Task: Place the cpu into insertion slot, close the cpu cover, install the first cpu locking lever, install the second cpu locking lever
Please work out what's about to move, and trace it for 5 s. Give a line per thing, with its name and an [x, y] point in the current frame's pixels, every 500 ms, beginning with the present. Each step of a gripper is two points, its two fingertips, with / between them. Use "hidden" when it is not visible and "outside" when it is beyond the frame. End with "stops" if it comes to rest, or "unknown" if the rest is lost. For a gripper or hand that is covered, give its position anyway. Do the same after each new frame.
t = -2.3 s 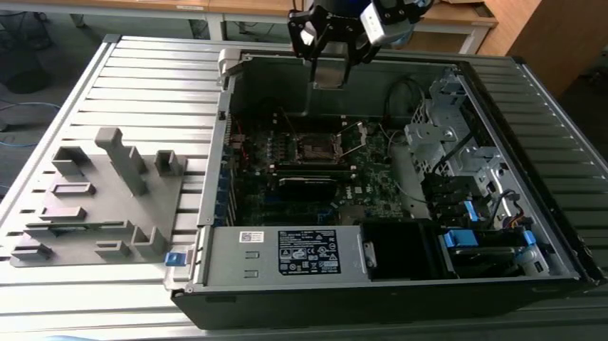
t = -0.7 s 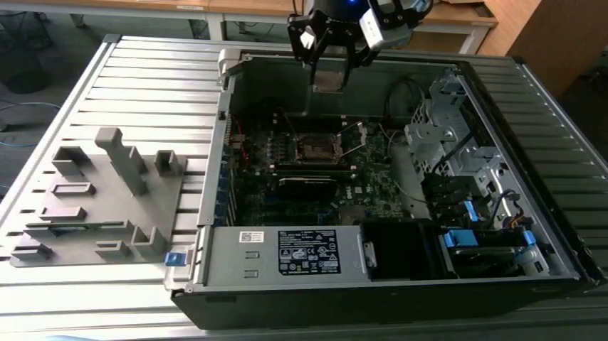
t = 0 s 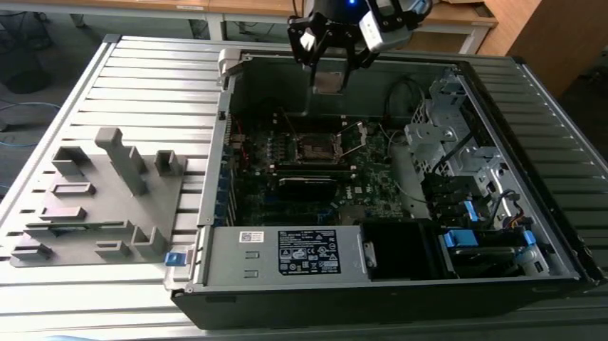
gripper: [342, 86]/[315, 85] [341, 89]/[315, 88] [341, 92]/[314, 91] [340, 93]/[314, 92] [340, 93]/[314, 93] [340, 95]/[314, 94] stops

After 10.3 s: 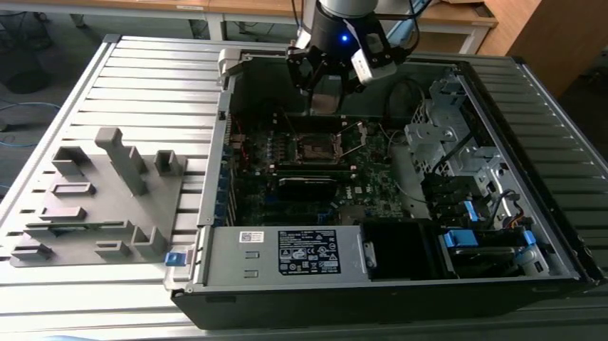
square silver CPU: [324, 105] [323, 108] [323, 112] [322, 117] [321, 117] [321, 117] [321, 118] [321, 120] [320, 122] stops
gripper: [338, 107]/[313, 107] [337, 110]/[313, 109] [337, 114]/[312, 113] [336, 118]/[312, 117] [335, 119]/[311, 118] [335, 119]/[311, 118] [335, 119]/[311, 118] [335, 121]/[311, 120] [334, 123]/[311, 123] [332, 126]/[309, 125] [332, 129]/[308, 128]

